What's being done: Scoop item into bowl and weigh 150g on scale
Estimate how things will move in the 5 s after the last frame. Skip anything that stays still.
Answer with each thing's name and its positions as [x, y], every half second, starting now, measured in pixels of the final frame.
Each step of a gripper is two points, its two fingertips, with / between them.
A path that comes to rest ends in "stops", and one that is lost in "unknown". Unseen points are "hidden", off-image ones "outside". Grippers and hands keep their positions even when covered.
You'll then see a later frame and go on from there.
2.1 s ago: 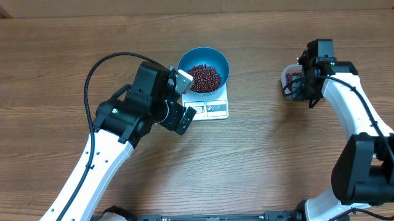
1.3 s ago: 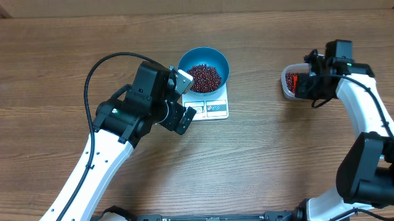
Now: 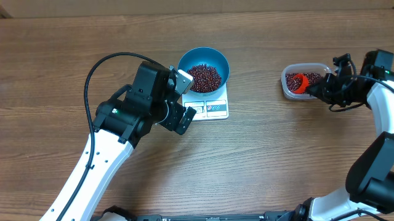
red scoop with blue handle: [305, 85] [311, 83] [311, 78] [296, 73] [277, 68] [244, 64] [220, 61] [216, 62] [218, 61] [220, 62] [222, 63]
robot's right gripper: [307, 90]/[307, 90] [315, 89]/[315, 89] [316, 84]/[316, 84] [312, 85]/[312, 85] [282, 76]/[282, 76] [244, 65]/[244, 65] [228, 68]/[228, 68] [224, 66]/[224, 66] [225, 68]/[225, 68] [226, 71]/[226, 71] [229, 70]/[229, 70]

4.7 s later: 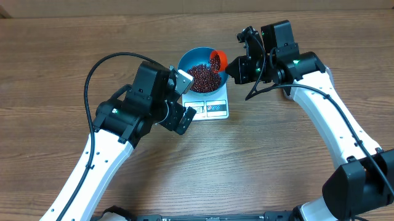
red scoop with blue handle: [222, 63] [222, 63] [222, 63] [216, 67] [214, 69] [229, 63] [280, 61] [326, 68] [326, 71] hidden hidden
robot's right gripper: [228, 70]/[228, 70] [229, 70]/[229, 70] [229, 70]/[229, 70] [221, 74]/[221, 74] [221, 75]/[221, 75] [233, 70]/[233, 70] [286, 69]/[286, 69] [334, 77]/[334, 77] [327, 80]/[327, 80] stops

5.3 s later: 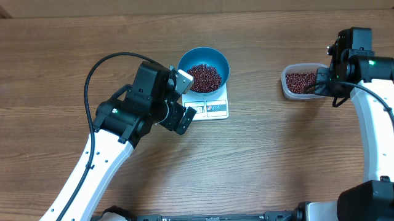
red scoop with blue handle: hidden hidden hidden hidden [246, 44] [218, 54] [213, 66] [213, 68] [211, 72] stops
robot's right gripper: [326, 88]/[326, 88] [323, 87]/[323, 87] [322, 87]/[322, 87] [298, 66]/[298, 66] [243, 52]/[243, 52] [223, 63]/[223, 63] [219, 70]/[219, 70] [219, 74]/[219, 74] [217, 79]/[217, 79] [215, 80]/[215, 80] [219, 76]/[219, 76]

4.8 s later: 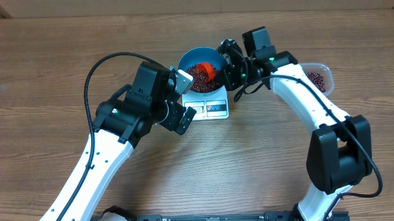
red scoop with blue handle: [210, 73] [214, 70] [215, 66] [215, 69] [214, 70] [213, 72] [212, 73] [213, 72] [214, 72] [218, 70] [237, 56]
robot's right gripper: [217, 78]/[217, 78] [221, 75]/[221, 75] [224, 71]/[224, 71] [220, 75]/[220, 75] [221, 76]/[221, 76] [220, 77]/[220, 77] [218, 79]/[218, 79] [220, 77]/[220, 77] [220, 77]/[220, 77] [219, 78]/[219, 78] [249, 64]/[249, 64]

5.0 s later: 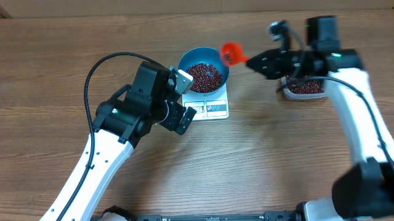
red scoop with blue handle: [237, 56] [320, 65] [329, 71] hidden hidden [309, 69] [312, 70] [308, 76] [306, 82] [305, 89] [304, 93]
robot's right gripper: [249, 64]/[249, 64] [324, 73]/[324, 73] [327, 82]/[327, 82] [330, 84]/[330, 84] [312, 78]/[312, 78] [311, 73]/[311, 73] [310, 76]/[310, 76] [307, 79]/[307, 79] [301, 88]/[307, 101] [299, 97]/[312, 120] [306, 85]/[327, 107]

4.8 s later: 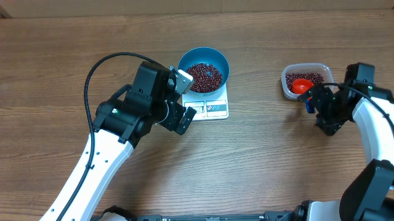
robot's right gripper: [299, 98]/[317, 122] [287, 76]/[316, 84] [234, 116]/[260, 100] [233, 116]/[258, 100] [233, 116]/[258, 100] [233, 117]/[258, 100] [233, 117]/[258, 100] [233, 114]/[259, 97] [242, 119]/[270, 96] [252, 137]/[282, 117] [255, 136]/[285, 122]

